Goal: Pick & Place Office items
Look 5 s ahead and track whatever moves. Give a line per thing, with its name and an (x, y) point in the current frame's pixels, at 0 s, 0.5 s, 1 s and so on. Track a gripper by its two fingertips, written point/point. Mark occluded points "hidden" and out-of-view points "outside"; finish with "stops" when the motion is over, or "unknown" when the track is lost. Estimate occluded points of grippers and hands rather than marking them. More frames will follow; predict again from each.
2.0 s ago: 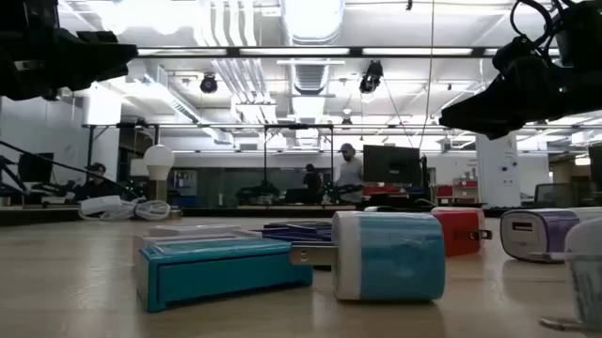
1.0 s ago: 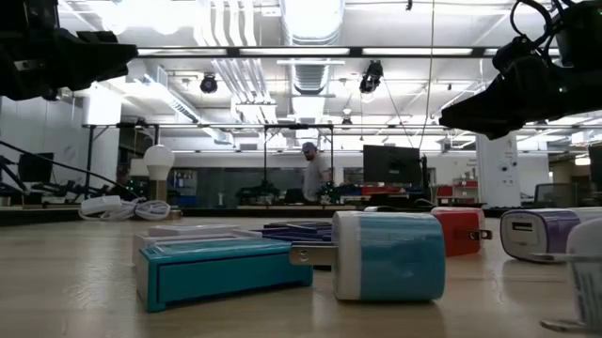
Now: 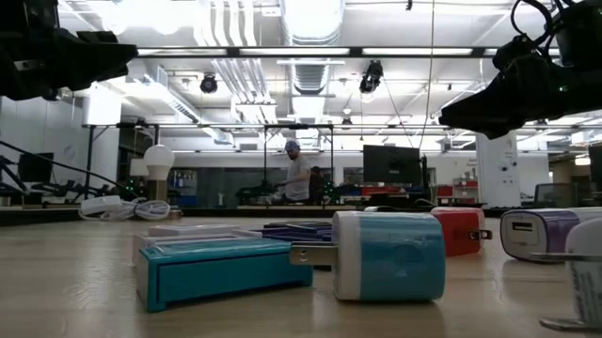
robot's right gripper: (441, 112)/(438, 121) (440, 110)/(438, 120) (428, 74)/(427, 86) (482, 87)/(493, 99) (505, 107)/(522, 115) (568, 122)/(575, 129) outside outside outside outside (597, 187)/(597, 180)

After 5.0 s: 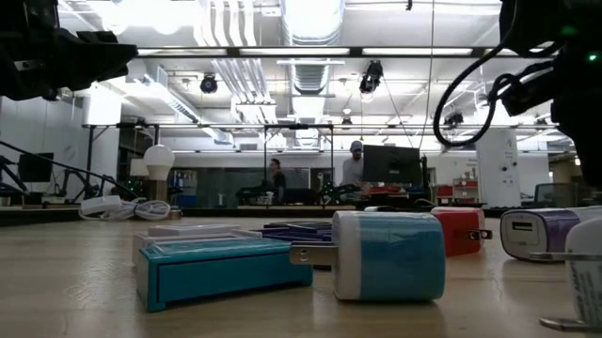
green USB wall charger: hidden hidden hidden hidden hidden (447, 101) (365, 24) (269, 18) (170, 31) (71, 43) (84, 32)
robot's right gripper: (597, 187)/(597, 180) outside outside outside outside (433, 100)/(434, 107) (351, 2)/(343, 16) (260, 36)/(258, 46) (127, 12)/(133, 33) (30, 7)/(48, 35) outside/(11, 39)

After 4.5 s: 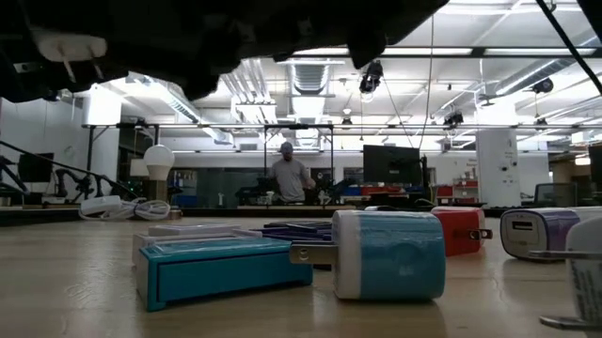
green USB wall charger: (71, 43) (84, 32) (97, 20) (115, 24) (138, 52) (148, 63) (152, 60) (160, 56) (168, 52) (168, 49) (171, 55)
robot's left gripper: (136, 53)/(136, 53) (136, 53)/(136, 53) (136, 53)/(136, 53) (133, 51)/(133, 51) (133, 38)/(133, 38) (137, 44)/(130, 39) (151, 57)/(131, 34) (154, 80)/(130, 56) (160, 91)/(144, 57) (166, 95)/(152, 60) (169, 91)/(154, 55)
robot's right gripper: (30, 7)/(48, 35) outside/(11, 39) (55, 14)/(70, 39) (115, 45)/(126, 55) (139, 74)/(152, 79) (143, 80)/(155, 83) (143, 80)/(155, 84) (141, 63)/(156, 67) (166, 68)/(180, 63) (161, 64)/(174, 60) (163, 69)/(176, 65)

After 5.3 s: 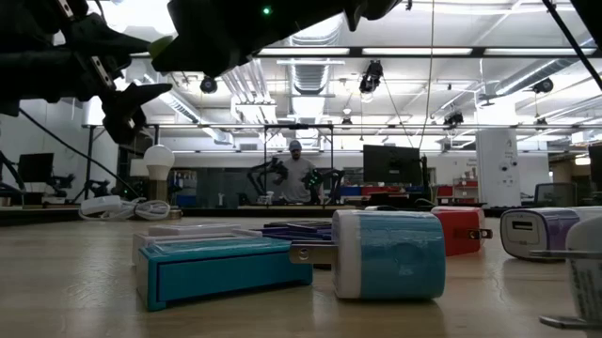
green USB wall charger: (167, 53) (168, 53) (184, 73) (175, 59) (170, 56) (170, 61) (166, 57) (163, 62) (161, 67) stops
robot's left gripper: (171, 86)/(156, 50) (171, 71)/(151, 33) (169, 72)/(147, 33) (169, 77)/(148, 39) (173, 82)/(155, 45) (172, 79)/(153, 41) (176, 73)/(158, 35) (181, 82)/(164, 46) (178, 77)/(167, 51) stops
robot's right gripper: (158, 65)/(170, 62) (159, 67)/(171, 63) (175, 83)/(185, 77) (168, 71)/(179, 65) (166, 75)/(177, 71) (158, 65)/(169, 63) (152, 63)/(163, 61) (150, 72)/(161, 69) (151, 73)/(162, 70) (151, 73)/(161, 69) (145, 67)/(163, 63)

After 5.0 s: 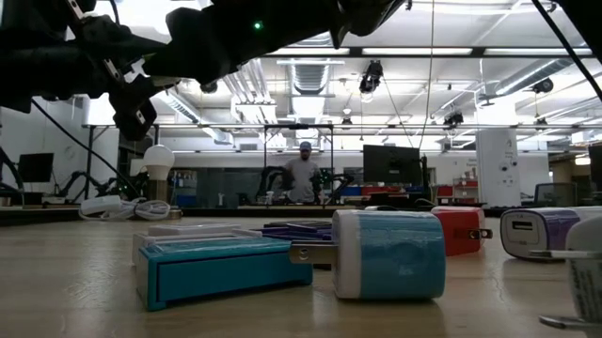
green USB wall charger: (161, 67) (161, 67) (161, 66) (86, 30) hidden hidden hidden hidden hidden hidden hidden
robot's left gripper: (178, 77)/(166, 51) (178, 77)/(166, 51) (177, 76)/(165, 50) (114, 44)/(84, 6) outside outside outside outside outside outside outside
robot's right gripper: (145, 67)/(163, 63) (145, 69)/(167, 64) (192, 93)/(211, 77) (232, 130)/(248, 113) (237, 135)/(253, 118) (237, 136)/(254, 119) (239, 138)/(255, 120) (244, 144)/(260, 125) (270, 168)/(287, 152) stops

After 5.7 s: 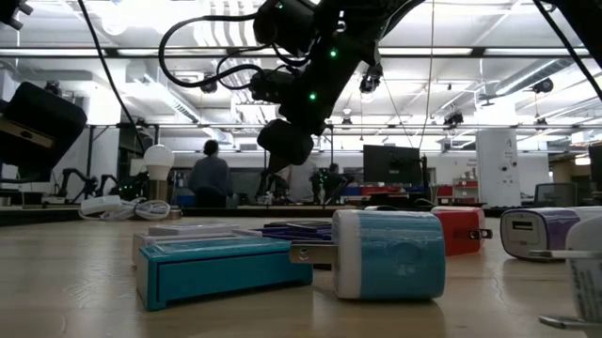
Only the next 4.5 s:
robot's left gripper: outside outside outside outside outside outside outside outside (192, 19)/(165, 11) (194, 19)/(168, 9)
robot's right gripper: (270, 170)/(284, 151) (270, 170)/(284, 151) (270, 169)/(284, 151) (270, 169)/(284, 151) (270, 170)/(284, 151) (269, 169)/(284, 151) (270, 169)/(284, 151) (263, 165)/(278, 147) (245, 148)/(270, 140) (252, 143)/(276, 132)

